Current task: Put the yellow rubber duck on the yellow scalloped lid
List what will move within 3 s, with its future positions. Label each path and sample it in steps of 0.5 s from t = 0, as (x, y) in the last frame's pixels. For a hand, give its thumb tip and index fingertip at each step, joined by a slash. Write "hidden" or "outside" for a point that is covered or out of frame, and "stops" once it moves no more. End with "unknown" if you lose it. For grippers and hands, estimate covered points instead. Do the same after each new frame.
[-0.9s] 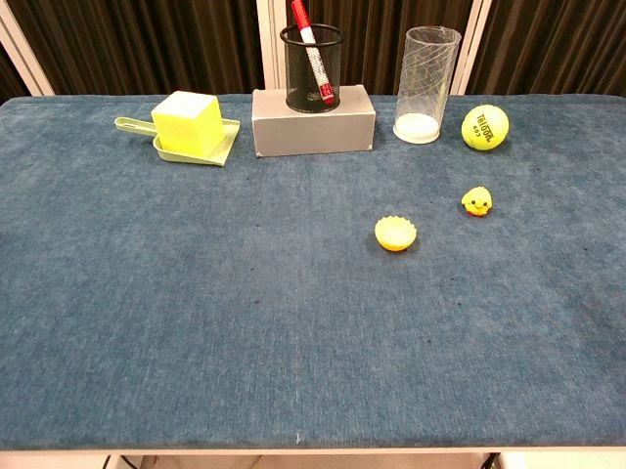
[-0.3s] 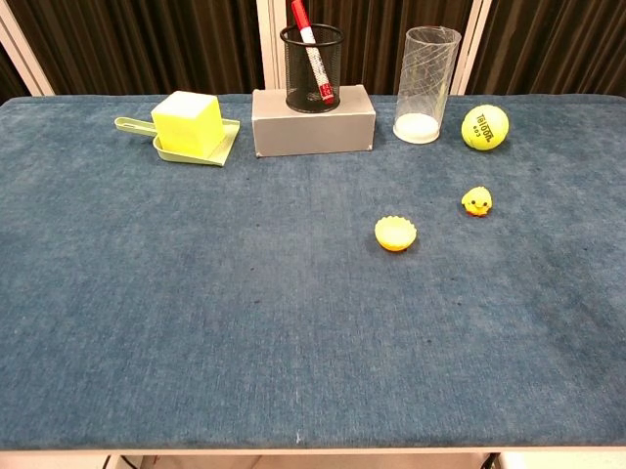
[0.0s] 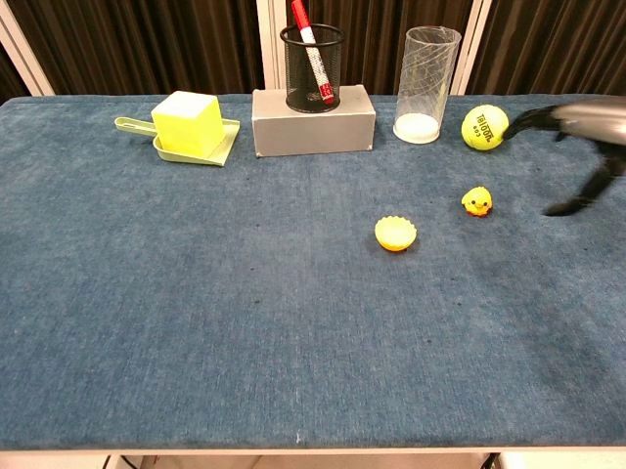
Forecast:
yellow rubber duck: (476, 201) (476, 201) (471, 202) (430, 186) (396, 199) (396, 225) (395, 228)
robot hand: (547, 212)/(506, 137) (490, 210)/(468, 183) (477, 210)/(464, 191) (440, 195)/(421, 174) (407, 208)/(386, 188) (407, 229)/(382, 205) (416, 217)/(368, 172)

